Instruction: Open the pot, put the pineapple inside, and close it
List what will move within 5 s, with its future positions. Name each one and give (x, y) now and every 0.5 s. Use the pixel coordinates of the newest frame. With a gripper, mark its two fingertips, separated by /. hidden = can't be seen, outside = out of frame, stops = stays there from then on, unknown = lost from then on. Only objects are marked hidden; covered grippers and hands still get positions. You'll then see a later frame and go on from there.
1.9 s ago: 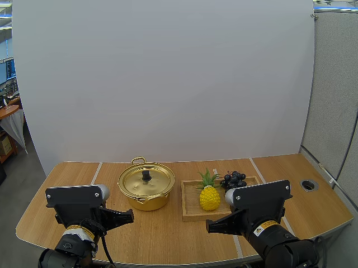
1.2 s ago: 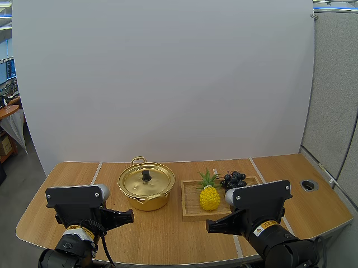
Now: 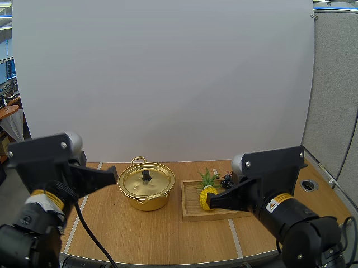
gold pot lid with black knob: (147, 180) (147, 180) (147, 180) (147, 180) (147, 180) (147, 180) (147, 180) (147, 180) (147, 180) (146, 171) (142, 130)
robot's left gripper: (84, 158)/(84, 158) (77, 142)/(77, 142) (95, 144)/(95, 144) (96, 151)/(106, 151) (99, 159)/(124, 168) (126, 151)/(146, 162) (137, 165)/(154, 177) (139, 166)/(155, 177) (140, 169)/(157, 179) (145, 172)/(152, 176) (144, 144)/(151, 148)
robot's right gripper: (235, 178)/(235, 178) (235, 160)/(235, 160) (223, 165)/(224, 165) (207, 168)/(236, 167) stops

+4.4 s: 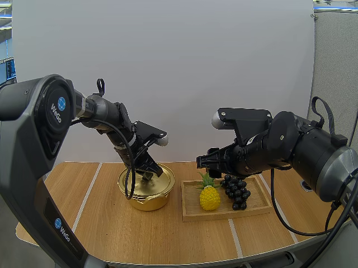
gold pot lid with black knob: (147, 180) (143, 138) (131, 64) hidden hidden hidden hidden hidden hidden hidden hidden
yellow toy pineapple: (209, 193) (209, 193) (209, 193) (209, 193) (209, 193) (209, 193) (209, 193) (209, 193) (209, 193) (202, 177) (172, 151)
robot's left gripper: (145, 172)/(152, 176) (144, 156)/(151, 160) (123, 39)/(132, 43) outside outside stops
robot's right gripper: (207, 168)/(236, 167) (207, 168)/(236, 167) (207, 168)/(236, 167) (207, 168)/(236, 167) (200, 174)/(227, 177) (197, 180)/(222, 183) (197, 184)/(222, 185) (198, 193)/(222, 194) (198, 203)/(221, 203) (199, 201)/(219, 201) (156, 148)/(177, 146)

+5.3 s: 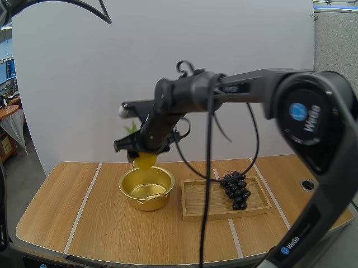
gold pot lid with black knob: hidden hidden hidden hidden hidden hidden hidden hidden hidden (107, 0) (116, 41)
yellow toy pineapple: (142, 149) (143, 175) (145, 179) (147, 184) (148, 188) stops
robot's left gripper: outside outside outside outside outside outside outside outside outside outside (112, 27)/(122, 32)
robot's right gripper: (131, 159)/(152, 156) (134, 186)/(153, 181) (139, 197)/(158, 191) (138, 199)/(158, 192) (133, 163)/(157, 157) (145, 129)/(174, 123) (191, 133)/(204, 130) (202, 145)/(202, 145) stops

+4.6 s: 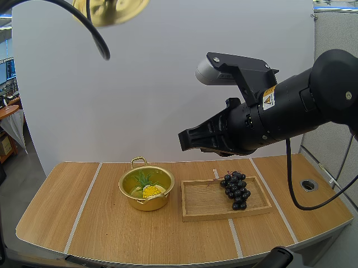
gold pot lid with black knob: (111, 4) (117, 50) (131, 140) (135, 152) (139, 164) (143, 175) (145, 177) (147, 180) stops
robot's left gripper: outside (115, 40)/(124, 44) (132, 128)/(139, 134) (143, 155)/(148, 160) (142, 160)/(147, 164) (142, 166)/(147, 170) (144, 168)/(149, 172) (145, 172)/(150, 176) (143, 175)/(155, 184) (136, 117)/(152, 128) (123, 56)/(144, 73)

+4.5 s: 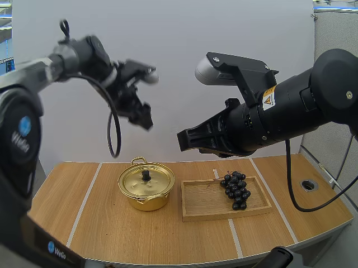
robot's left gripper: (136, 117)/(152, 128) (123, 56)/(144, 73) (114, 20)/(115, 20) (104, 56)/(104, 56) (79, 66)/(79, 66) (88, 112)/(88, 112) (101, 155)/(101, 155) (111, 184)/(111, 184) (113, 199)/(113, 199) stops
robot's right gripper: (201, 146)/(201, 146) (201, 146)/(201, 146) (223, 135)/(223, 135) (258, 108)/(258, 108) (273, 78)/(273, 78) (260, 120)/(260, 120) (249, 162)/(249, 162) (245, 189)/(245, 189) (245, 205)/(245, 205) stops

